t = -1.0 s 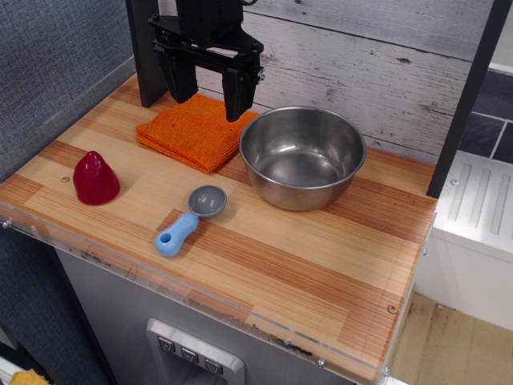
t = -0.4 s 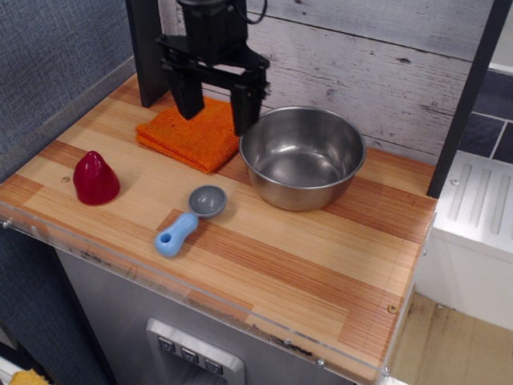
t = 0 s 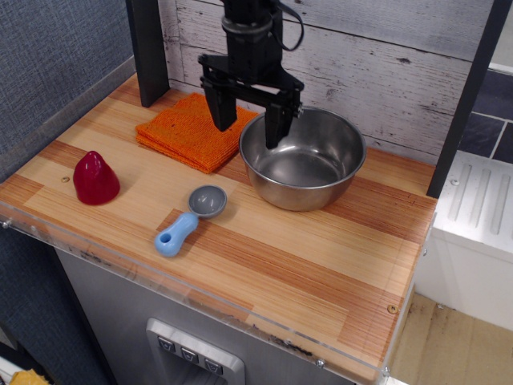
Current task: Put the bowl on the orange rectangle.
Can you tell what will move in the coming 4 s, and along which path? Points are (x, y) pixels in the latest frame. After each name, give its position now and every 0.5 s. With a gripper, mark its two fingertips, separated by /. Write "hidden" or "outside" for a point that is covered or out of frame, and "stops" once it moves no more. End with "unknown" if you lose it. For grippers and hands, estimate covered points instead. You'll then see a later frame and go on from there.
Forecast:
stainless steel bowl: (302, 158) (304, 159) (317, 166) (309, 156) (235, 116) (203, 102) (188, 100) (186, 108) (183, 113)
black robot gripper: (224, 130)/(272, 148) (238, 141)/(274, 158) (254, 154)/(266, 160) (247, 142)/(258, 149) (173, 108)/(185, 115) (143, 95)/(156, 101) (131, 94)/(143, 100) (123, 90)/(148, 97) (111, 76)/(157, 84)

